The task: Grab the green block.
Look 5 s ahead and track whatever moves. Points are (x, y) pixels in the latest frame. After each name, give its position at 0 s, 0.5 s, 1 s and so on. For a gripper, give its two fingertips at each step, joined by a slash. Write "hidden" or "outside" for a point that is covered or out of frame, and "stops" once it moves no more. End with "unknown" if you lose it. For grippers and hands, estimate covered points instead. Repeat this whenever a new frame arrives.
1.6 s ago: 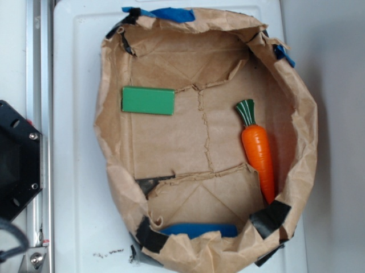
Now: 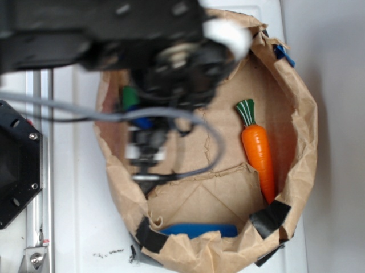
robot's right gripper: (168, 90)/(164, 151) (127, 88)/(120, 143) (141, 96)/(136, 147) (158, 99)/(153, 150) (175, 100)/(169, 149) (188, 91)/(181, 138) (195, 85)/(191, 132) (194, 92)/(187, 140) (144, 90)/(135, 140) (144, 90)/(135, 139) (172, 85)/(166, 134)

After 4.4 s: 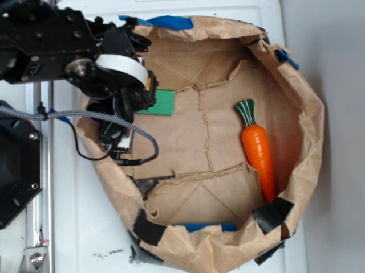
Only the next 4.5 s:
green block: (148, 101) (148, 101) (148, 101) (148, 101) (148, 101) (149, 101) (150, 103) (146, 103) (142, 110) (197, 122)
blue plastic bottle: (196, 235) (196, 235) (196, 235) (196, 235) (196, 235) (196, 233) (195, 221) (195, 215) stops
robot's right gripper: (144, 89)/(135, 139) (164, 86)/(157, 135) (198, 84)/(193, 132) (176, 88)/(169, 138) (165, 83)/(158, 133) (162, 80)/(157, 129) (148, 77)/(144, 119) (137, 77)/(135, 113) (129, 86)/(124, 121) (195, 91)/(187, 132)

